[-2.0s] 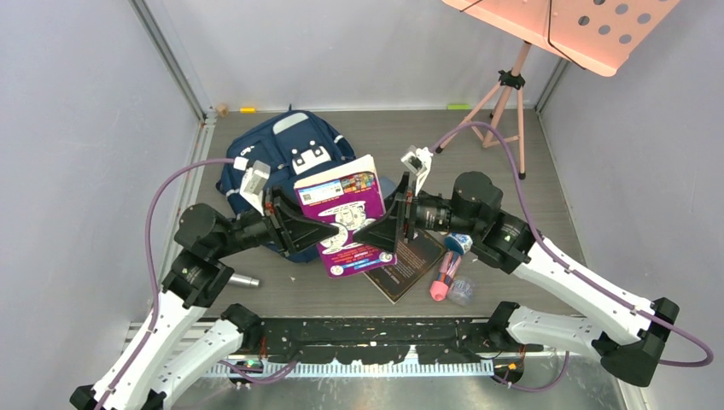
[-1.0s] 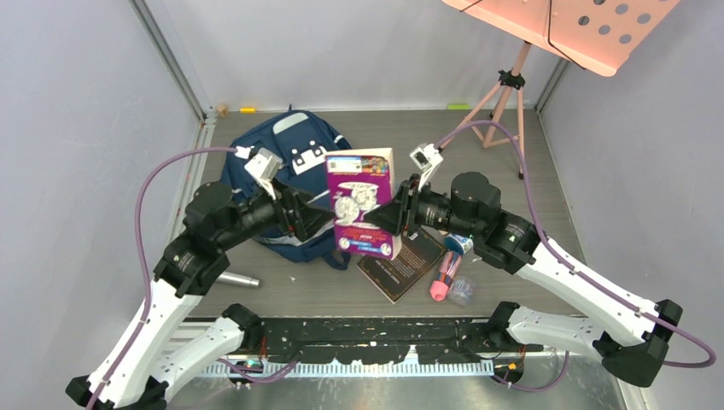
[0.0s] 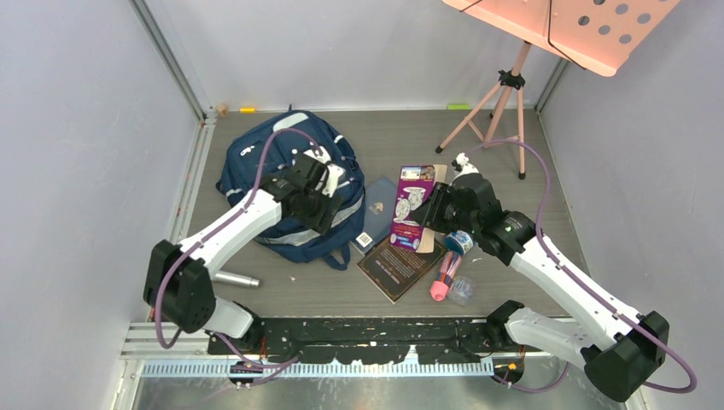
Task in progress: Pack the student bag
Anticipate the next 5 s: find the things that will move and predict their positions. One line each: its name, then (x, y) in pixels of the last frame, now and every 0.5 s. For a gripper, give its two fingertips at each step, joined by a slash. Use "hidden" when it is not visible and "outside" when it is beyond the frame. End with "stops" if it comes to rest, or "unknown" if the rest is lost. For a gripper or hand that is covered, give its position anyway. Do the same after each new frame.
navy blue backpack: (291, 186) (292, 186) (292, 188) (294, 188) (294, 188) (295, 189) (295, 189) (293, 187) (280, 174) (269, 162) (268, 159)
purple illustrated book: (417, 208) (388, 229) (348, 224) (328, 202) (321, 195) (316, 196) (312, 197) (306, 194) (296, 187) hidden hidden
robot's left gripper: (311, 221)/(329, 230) (316, 197)/(317, 197) (313, 185)/(314, 185) (318, 190)/(319, 191) (319, 192)/(320, 192) (322, 191)/(323, 192) (322, 192)/(323, 192) (314, 189)/(315, 190) (269, 166)/(271, 166) (268, 165)/(300, 168) (312, 237)/(340, 234)
robot's right gripper: (411, 216)/(419, 218) (385, 236)/(392, 240) (347, 228)/(352, 233) (324, 197)/(329, 202) (323, 190)/(333, 199) (335, 196)/(351, 205) (328, 194)/(330, 195) (321, 193)/(330, 198) (349, 191)/(371, 197) (394, 192)/(417, 195) (391, 198)/(411, 198)

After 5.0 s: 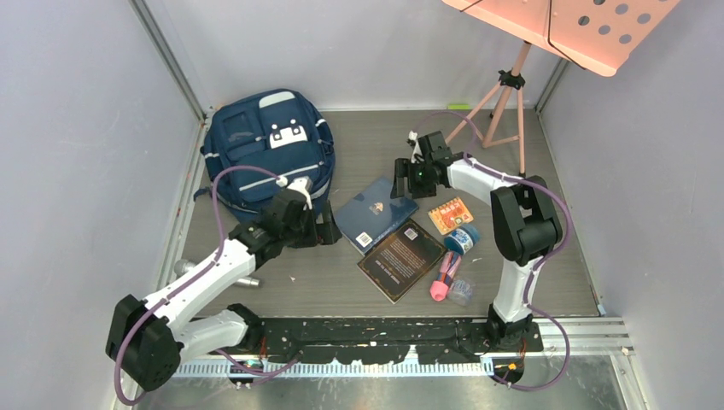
dark blue book: (374, 215) (354, 228) (351, 229) (352, 229) (348, 228) (346, 223) (335, 225) (333, 227) (344, 227) (375, 234) (384, 236)
robot's left gripper: (311, 236)/(339, 233) (315, 247)/(340, 235) (299, 250)/(325, 237) (312, 246)/(333, 233) (311, 247)/(321, 242) (314, 246)/(323, 242) (320, 248)/(331, 244) (316, 245)/(328, 243) (310, 245)/(323, 242) (309, 245)/(322, 242) (316, 244)/(332, 239)
robot's right gripper: (391, 197)/(411, 197) (373, 223)/(390, 223) (372, 217)/(391, 218) (365, 216)/(382, 219) (374, 216)/(380, 218) (366, 202)/(371, 203) (328, 214)/(333, 213) (318, 218)/(324, 216) (316, 210)/(332, 205) (351, 211)/(376, 207) (394, 216)/(420, 218)

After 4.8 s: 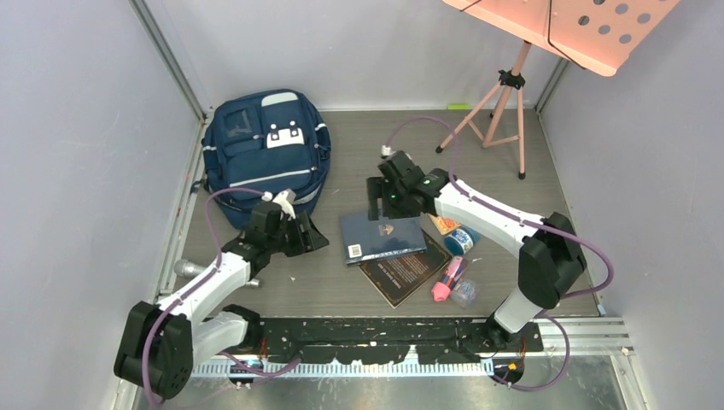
navy blue backpack: (267, 157) (267, 157) (267, 157) (267, 157) (267, 157) (267, 160) (267, 161) (267, 161) (267, 161) (268, 162) (280, 176)
dark blue book: (384, 236) (384, 236) (384, 232) (381, 224) (389, 217) (412, 211) (422, 221) (418, 230) (413, 238) (410, 238) (381, 227)
robot's left gripper: (312, 245)/(327, 241) (329, 246)/(344, 239) (344, 242)/(351, 238) (346, 241)/(352, 238) (329, 237)/(351, 232) (299, 214)/(328, 212) (274, 207)/(302, 214) (268, 205)/(296, 214) (269, 202)/(291, 210) (283, 205)/(284, 205) (301, 164)/(302, 165)
robot's right gripper: (371, 217)/(397, 215) (405, 212)/(425, 218) (397, 214)/(412, 221) (395, 199)/(397, 200) (399, 201)/(403, 202) (413, 173)/(420, 171) (422, 205)/(429, 203) (413, 214)/(420, 211) (412, 216)/(418, 214) (411, 216)/(417, 214) (394, 207)/(400, 208)

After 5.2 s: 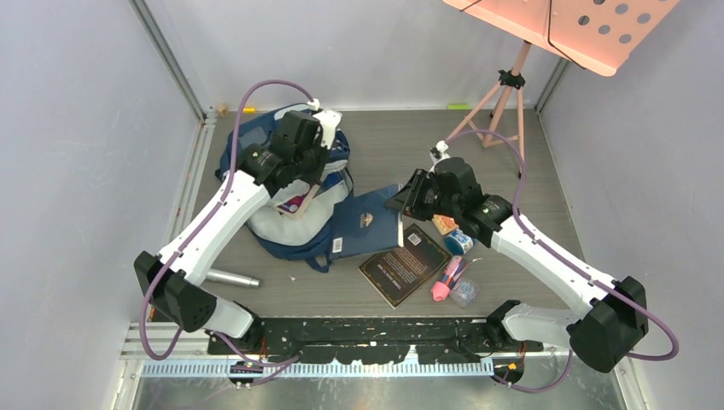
dark blue book: (366, 222) (348, 205) (335, 194) (323, 190) (316, 192) (315, 194) (304, 192) (286, 189) hidden hidden hidden
dark brown book: (404, 264) (404, 264) (404, 264) (404, 264) (404, 264) (404, 264) (404, 264) (404, 264) (399, 267) (374, 282) (374, 279)
robot's left gripper: (321, 170)/(322, 171) (333, 179)/(334, 180) (333, 180)/(334, 181) (333, 179)/(334, 180) (332, 177)/(333, 177) (328, 177)/(329, 177) (293, 166)/(294, 166) (272, 162)/(299, 165) (313, 201)/(342, 208) (320, 287)/(345, 285) (332, 289)/(355, 281)
robot's right gripper: (386, 205)/(391, 208) (375, 189)/(379, 193) (359, 185)/(362, 189) (334, 175)/(338, 179) (325, 182)/(338, 192) (341, 192)/(364, 197) (401, 202)/(427, 206) (411, 231)/(437, 234) (412, 242)/(434, 245) (389, 260)/(409, 261) (392, 262)/(416, 263)

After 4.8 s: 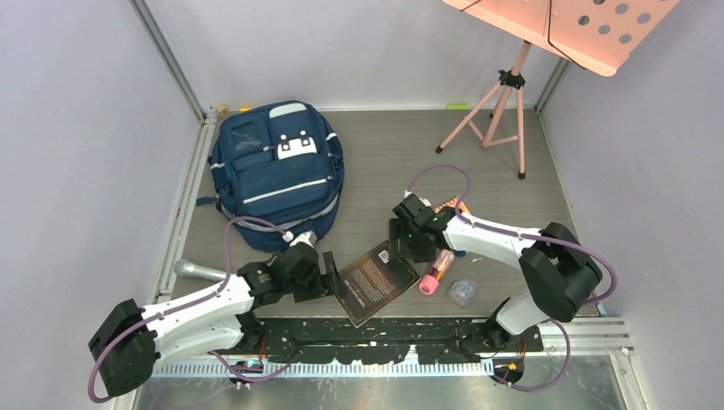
dark brown book: (373, 282) (376, 275) (370, 270) (354, 264) (350, 262) (352, 262) (357, 251) (358, 248) (361, 255) (355, 265) (350, 274)
robot's left gripper: (320, 293)/(345, 287) (338, 275)/(358, 267) (329, 258)/(345, 252) (318, 252)/(334, 246) (315, 249)/(328, 244) (317, 249)/(329, 245) (311, 261)/(337, 256) (324, 211)/(350, 231) (341, 239)/(350, 254) (342, 259)/(343, 261) (340, 270)/(341, 272)
robot's right gripper: (391, 260)/(414, 261) (397, 268)/(421, 271) (389, 268)/(407, 275) (385, 265)/(392, 270) (383, 265)/(386, 268) (379, 261)/(382, 263) (377, 251)/(378, 251) (381, 233)/(383, 232) (383, 244)/(384, 242) (379, 235)/(397, 215) (356, 243)/(367, 224)

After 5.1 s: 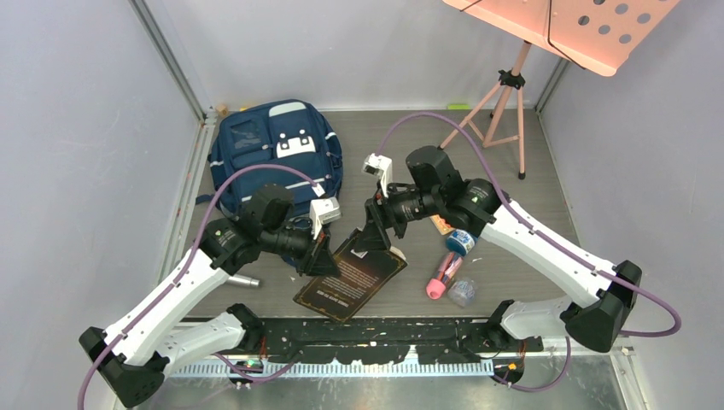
navy blue backpack: (276, 172) (276, 172) (276, 172) (276, 173) (277, 174) (282, 174) (303, 190) (310, 195) stops
dark brown book: (350, 275) (350, 270) (375, 230) (409, 201) (410, 205) (411, 209) (407, 210) (385, 210) (363, 208) (352, 200) (344, 197)
robot's left gripper: (340, 270)/(341, 272) (338, 264)/(338, 266) (312, 224)/(335, 251) (287, 209)/(315, 227) (293, 213)/(296, 215) (317, 190)/(318, 191) (354, 184)/(355, 185) stops
robot's right gripper: (355, 248)/(364, 231) (364, 259)/(365, 256) (383, 229)/(385, 227) (424, 204)/(427, 205) (423, 206)/(426, 206) (423, 210)/(426, 210) (424, 212)/(426, 213) (404, 210)/(406, 212) (378, 207)/(380, 209) (356, 199)/(358, 201) (350, 195)/(364, 205)

